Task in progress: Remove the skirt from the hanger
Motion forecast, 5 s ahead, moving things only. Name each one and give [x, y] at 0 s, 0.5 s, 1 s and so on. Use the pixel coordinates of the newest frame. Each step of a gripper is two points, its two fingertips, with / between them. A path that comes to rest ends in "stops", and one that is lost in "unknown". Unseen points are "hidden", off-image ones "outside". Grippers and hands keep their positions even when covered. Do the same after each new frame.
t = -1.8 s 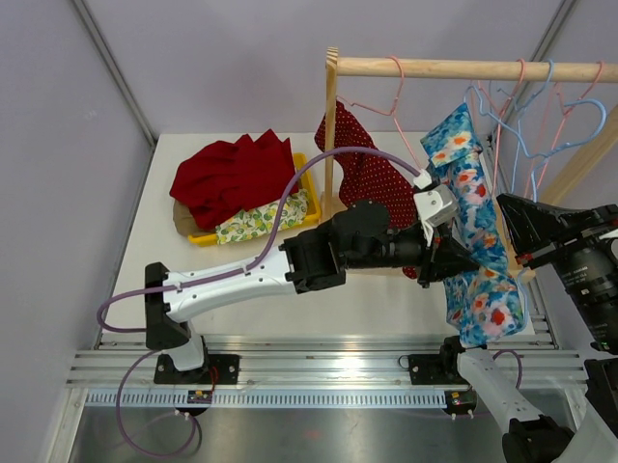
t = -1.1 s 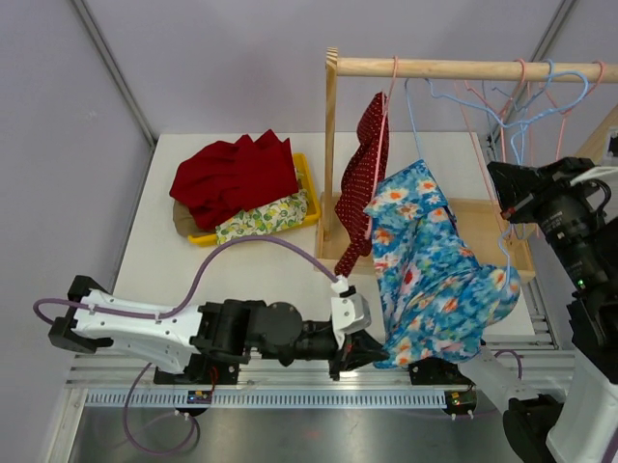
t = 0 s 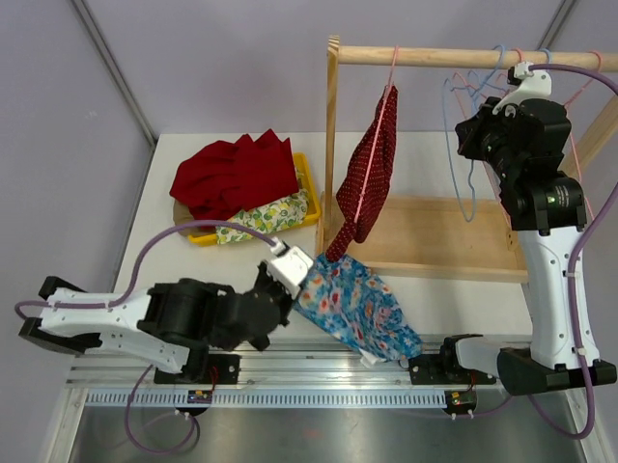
blue floral skirt: [355, 307] [221, 199] [216, 212] [214, 210] [210, 209] [205, 207] stops
red polka-dot skirt: [367, 176] [375, 183] [380, 179] [381, 179] [384, 178] [386, 181] [399, 194] [412, 219] [387, 257] [348, 275] [310, 235]
blue wire hanger: [467, 133] [480, 135] [473, 137] [476, 137] [472, 137] [473, 137] [475, 139] [478, 141] [481, 140] [481, 139] [476, 138]
pink wire hanger: [377, 139] [392, 139] [394, 135] [395, 135] [397, 133] [401, 134] [418, 150] [429, 163] [422, 146] [419, 124] [406, 138]
robot's left gripper: [303, 280]/[303, 280] [200, 96]/[200, 96] [220, 166]/[253, 164] [202, 159]/[239, 156] [210, 181]/[246, 180] [305, 170]/[333, 192] [381, 190]/[402, 211] [396, 230]/[396, 230] [345, 319]/[345, 319] [325, 346]/[325, 346] [278, 198]/[278, 198]
robot's right gripper: [461, 128]/[461, 128] [450, 135]/[492, 143] [445, 119]/[484, 114] [397, 118]/[422, 119] [394, 121]/[394, 121] [398, 117]/[398, 117] [428, 137]/[428, 137] [428, 148]/[428, 148] [414, 136]/[414, 136] [417, 95]/[417, 95] [406, 127]/[406, 127]

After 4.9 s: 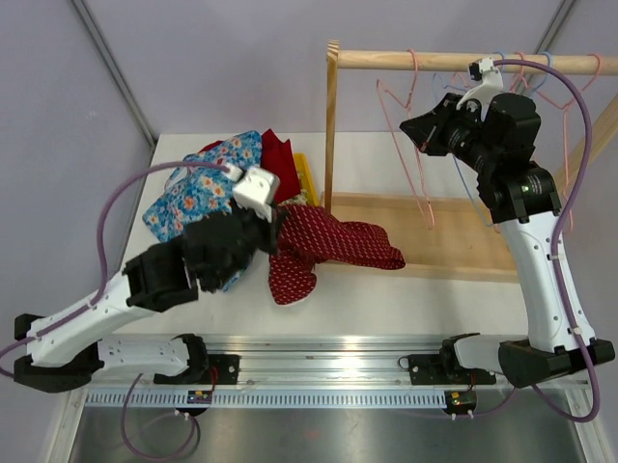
red polka-dot skirt: [322, 246] [232, 162] [246, 200] stops
pink wire hanger: [408, 138] [397, 137] [404, 135] [399, 135] [401, 135] [402, 135] [402, 134] [403, 134] [399, 138] [400, 138] [392, 138]
robot's left gripper: [287, 211]/[288, 211] [219, 50]/[219, 50] [235, 163]/[236, 163] [202, 150]/[235, 143] [162, 226]/[198, 217] [181, 234]/[214, 232] [185, 228]/[217, 226] stops
robot's right gripper: [406, 126]/[406, 126] [393, 144]/[425, 148] [405, 154]/[438, 156] [426, 167]/[460, 166] [431, 210]/[464, 204] [418, 232]/[447, 228] [430, 221]/[465, 221] [424, 221]/[461, 225] [424, 219]/[456, 223] stops

